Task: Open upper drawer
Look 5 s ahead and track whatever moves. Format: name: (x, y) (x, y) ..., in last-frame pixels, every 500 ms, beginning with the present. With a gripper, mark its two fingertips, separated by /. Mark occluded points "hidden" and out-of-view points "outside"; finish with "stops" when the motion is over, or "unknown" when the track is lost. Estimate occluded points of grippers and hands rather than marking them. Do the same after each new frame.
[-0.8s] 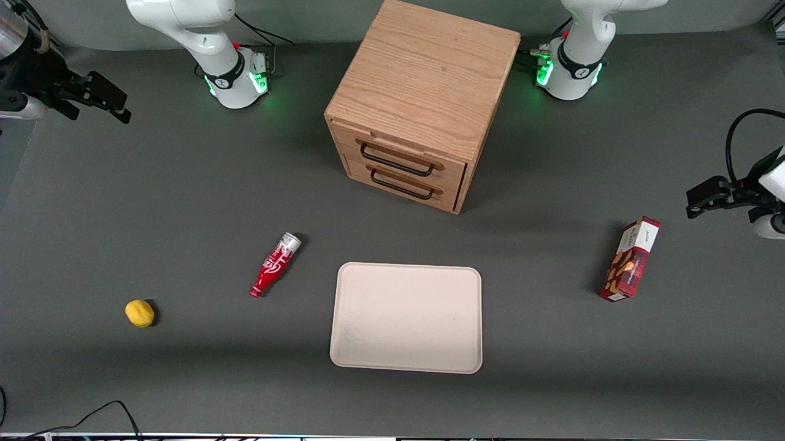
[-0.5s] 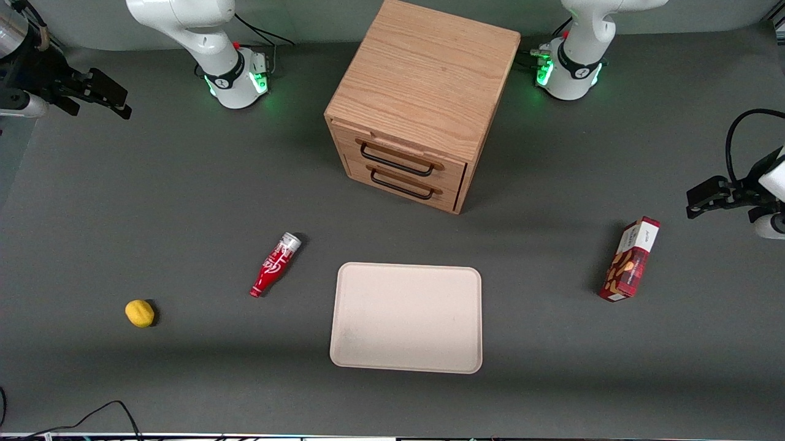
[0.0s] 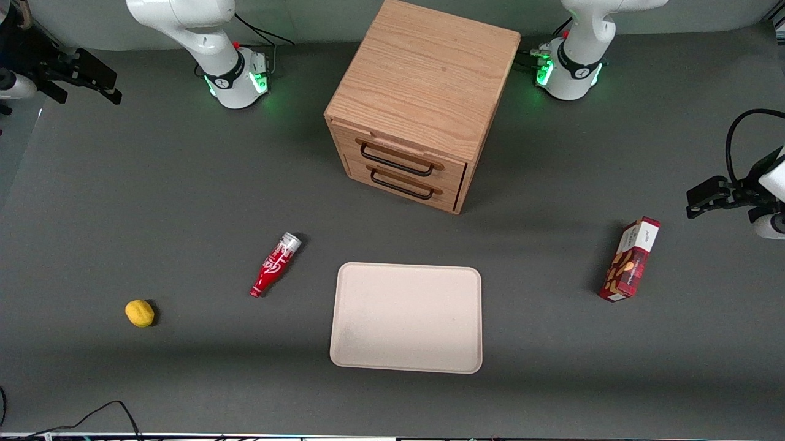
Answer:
wooden upper drawer with black handle: (416, 109) (416, 109) (416, 109) (416, 109) (416, 109) (416, 109) (416, 109) (414, 112) (409, 125) (399, 149) (392, 167)
gripper: (69, 100)/(119, 101) (118, 109)/(163, 89) (232, 139)/(265, 104) (318, 183)/(342, 149) (371, 185)/(391, 151) (372, 192)/(392, 158) (377, 193)/(396, 160) (381, 196)/(400, 164) (372, 213)/(392, 181) (358, 240)/(382, 210) (351, 259)/(375, 230)

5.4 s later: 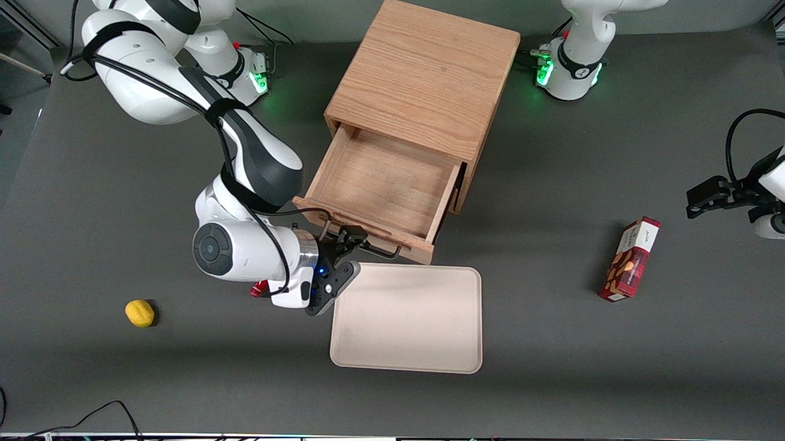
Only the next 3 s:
wooden upper drawer with black handle: (386, 180) (382, 190) (377, 200) stops
gripper: (342, 272)/(367, 244) (328, 284)/(355, 256) (317, 292)/(345, 264) (309, 296)/(337, 269) (284, 303)/(317, 271) (215, 233)/(263, 205) (89, 139)/(145, 128)

